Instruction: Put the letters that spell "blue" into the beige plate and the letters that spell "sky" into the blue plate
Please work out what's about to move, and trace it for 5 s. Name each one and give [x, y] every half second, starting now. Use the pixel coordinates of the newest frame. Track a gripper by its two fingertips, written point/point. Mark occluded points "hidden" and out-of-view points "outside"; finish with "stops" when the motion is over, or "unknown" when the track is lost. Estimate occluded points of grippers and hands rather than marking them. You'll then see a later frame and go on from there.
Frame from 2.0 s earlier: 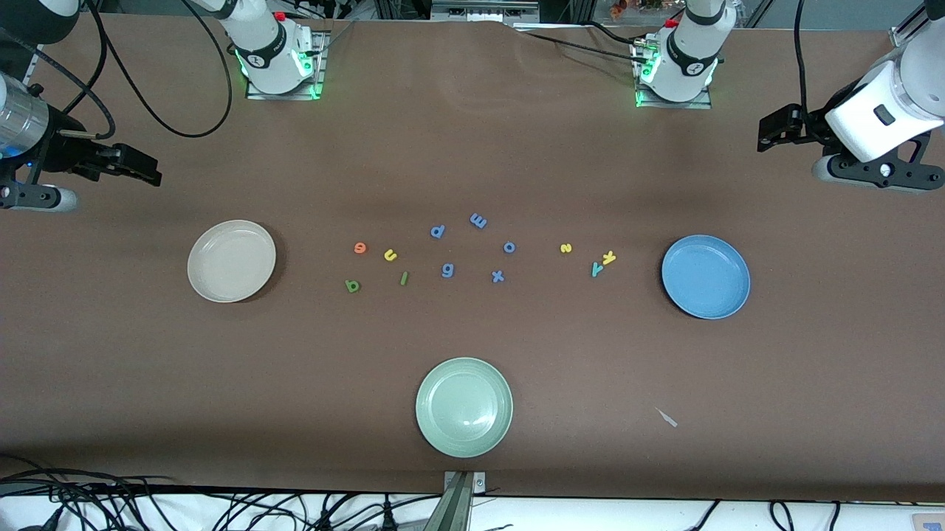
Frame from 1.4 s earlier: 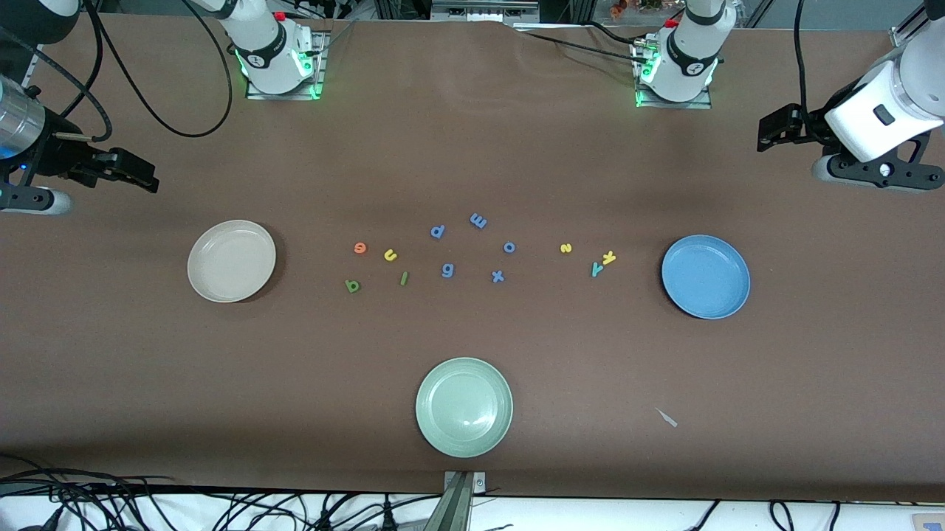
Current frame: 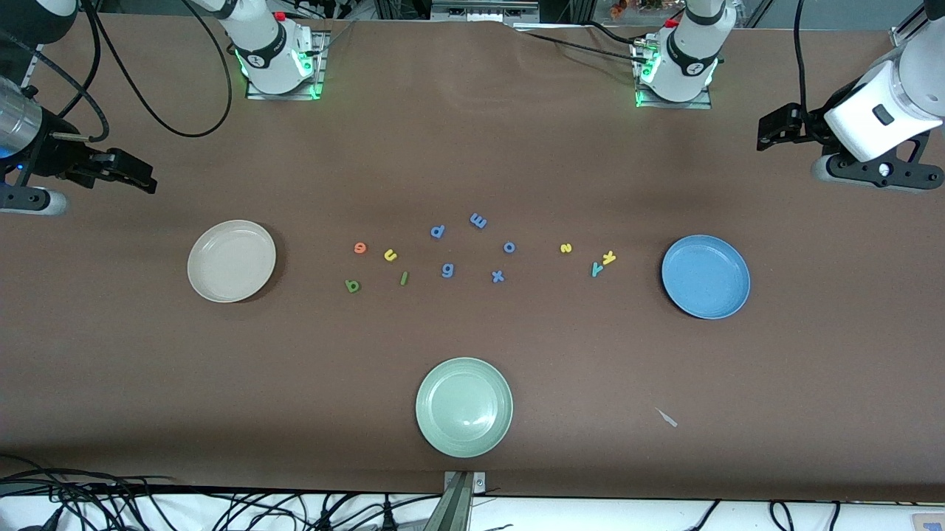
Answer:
robot's left gripper: [761, 144]/[820, 152] [761, 144]/[820, 152] [761, 144]/[820, 152] [761, 144]/[820, 152] [762, 143]/[821, 152] [763, 142]/[822, 150] [750, 160]/[806, 168] [704, 204]/[755, 212] [654, 232]/[696, 240] [641, 255]/[679, 263] [622, 263]/[659, 276]
robot's right gripper: [96, 184]/[152, 188] [96, 184]/[152, 188] [96, 184]/[152, 188] [96, 184]/[152, 188] [96, 184]/[152, 188] [96, 184]/[152, 188] [97, 183]/[153, 188] [141, 212]/[194, 206] [268, 274]/[312, 263] [318, 284]/[357, 274] [327, 284]/[365, 274]

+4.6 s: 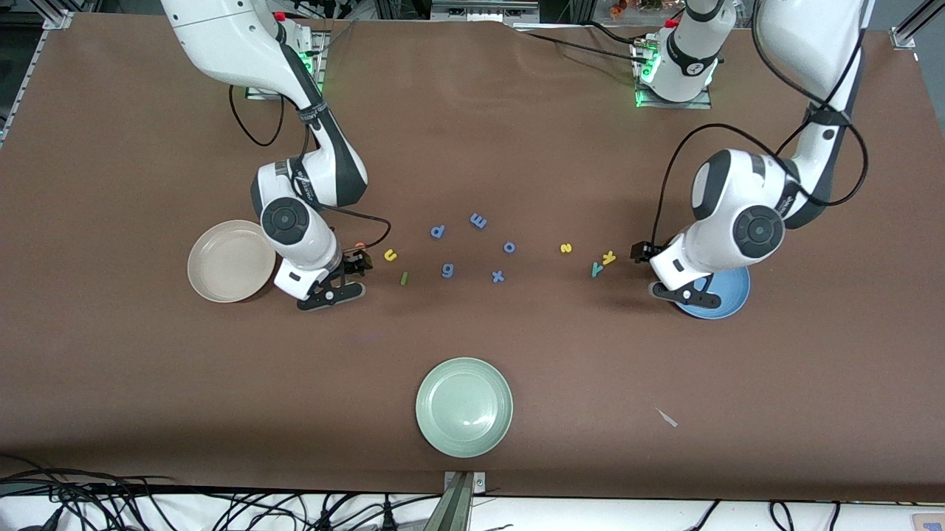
yellow letter k: [608, 258] [608, 258] hidden hidden hidden hidden hidden hidden hidden hidden [709, 277]
robot's left gripper: [639, 257]/[676, 265] [621, 264]/[657, 279] [611, 258]/[640, 278] [603, 254]/[631, 275] [599, 247]/[624, 266] [601, 250]/[616, 262] [607, 255]/[614, 261] [659, 257]/[668, 263] [675, 256]/[685, 263] [669, 252]/[691, 268] [613, 256]/[633, 273]
robot's right gripper: [320, 284]/[359, 274] [328, 284]/[365, 274] [332, 284]/[363, 275] [339, 284]/[365, 277] [352, 283]/[355, 282] [338, 285]/[341, 284] [255, 271]/[259, 270] [236, 253]/[249, 250] [275, 259]/[313, 261] [326, 256]/[362, 264] [340, 250]/[375, 257]

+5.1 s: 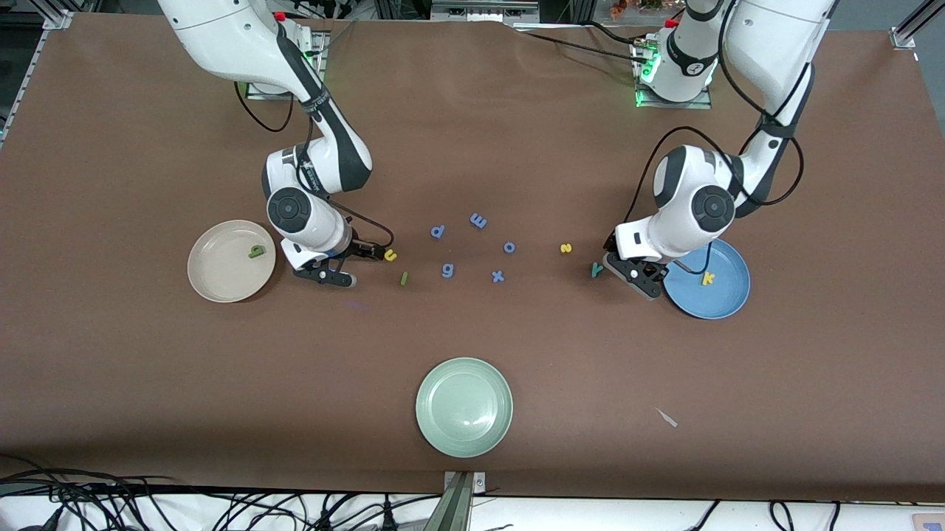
yellow letter u: [390, 255] [390, 255] [390, 255] [390, 255] [390, 255] [390, 255] [390, 255] [390, 255] hidden [386, 255] [368, 257]
teal letter y: [596, 270] hidden hidden hidden hidden hidden [679, 277] stops
robot's left gripper: [610, 257]/[630, 274] [588, 259]/[609, 273] [582, 260]/[602, 274] [589, 265]/[598, 271] [622, 268]/[631, 274] [685, 267]/[694, 274] [676, 261]/[697, 278] [611, 249]/[633, 264] [564, 232]/[585, 244] [554, 241]/[575, 252] [549, 243]/[571, 254]
robot's right gripper: [340, 250]/[375, 257] [351, 250]/[367, 253] [348, 249]/[359, 250] [272, 252]/[284, 253] [237, 251]/[257, 253] [281, 255]/[319, 265] [351, 253]/[382, 273] [368, 248]/[397, 271] [376, 251]/[398, 269] [384, 258]/[392, 264] [343, 254]/[352, 258]

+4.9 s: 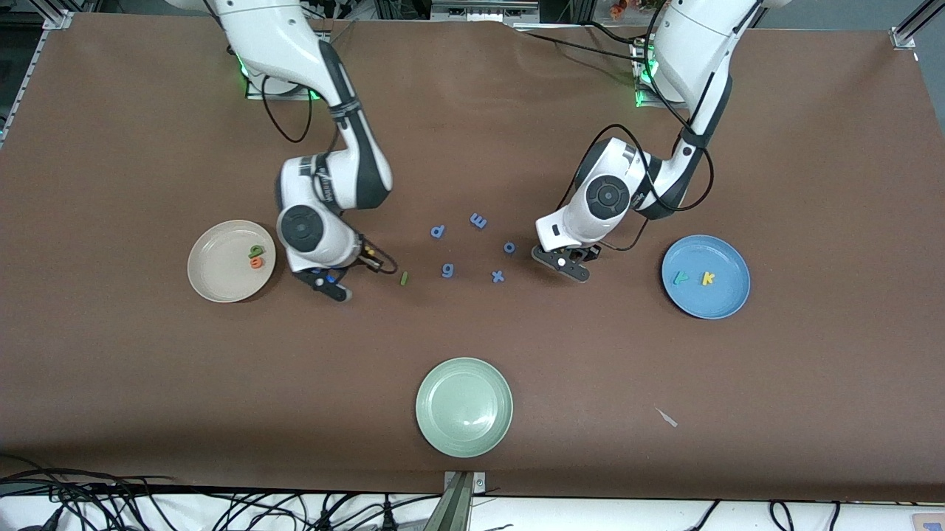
yellow letter u: [368, 257] hidden hidden hidden [245, 245] [245, 245] [245, 245] [245, 245] hidden hidden hidden
robot's left gripper: [549, 243]/[570, 254] [554, 244]/[575, 256] [560, 246]/[572, 252] [573, 251]/[582, 257] [648, 266]/[658, 273] [681, 267]/[692, 275] [677, 258]/[708, 280] [697, 252]/[733, 274] [724, 214]/[765, 240] [769, 167]/[822, 191] [786, 138]/[846, 154]
robot's right gripper: [358, 255]/[366, 260] [275, 248]/[286, 251] [228, 242]/[243, 244] [247, 248]/[287, 254] [329, 254]/[368, 261] [367, 265]/[404, 272] [381, 267]/[417, 273] [395, 271]/[405, 273] [371, 274]/[374, 275] [283, 259]/[287, 259] [239, 252]/[242, 253]

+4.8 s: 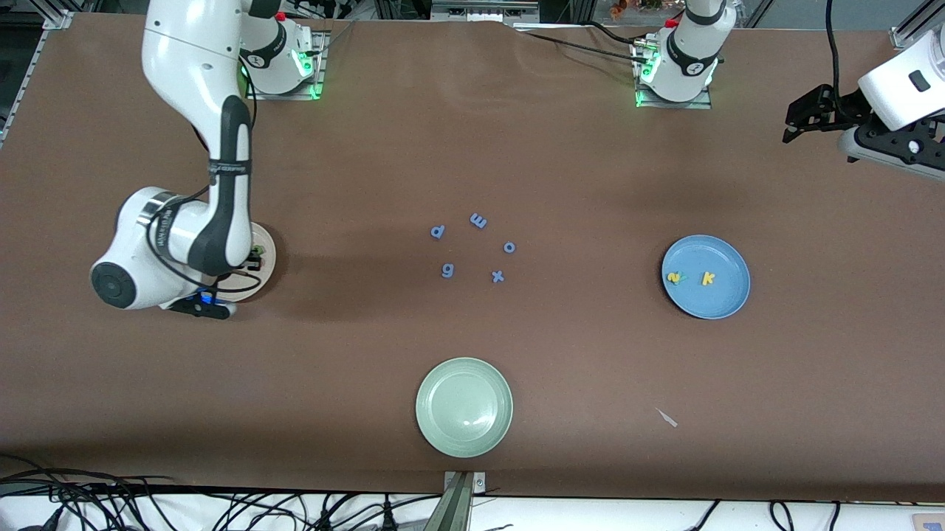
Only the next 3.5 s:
robot's right gripper: [251, 253]/[254, 254] [226, 247]/[237, 249] [227, 247]/[265, 250] [239, 244]/[284, 244] [214, 210]/[265, 206] [127, 167]/[184, 167] [96, 165]/[156, 167] [103, 171]/[162, 174]

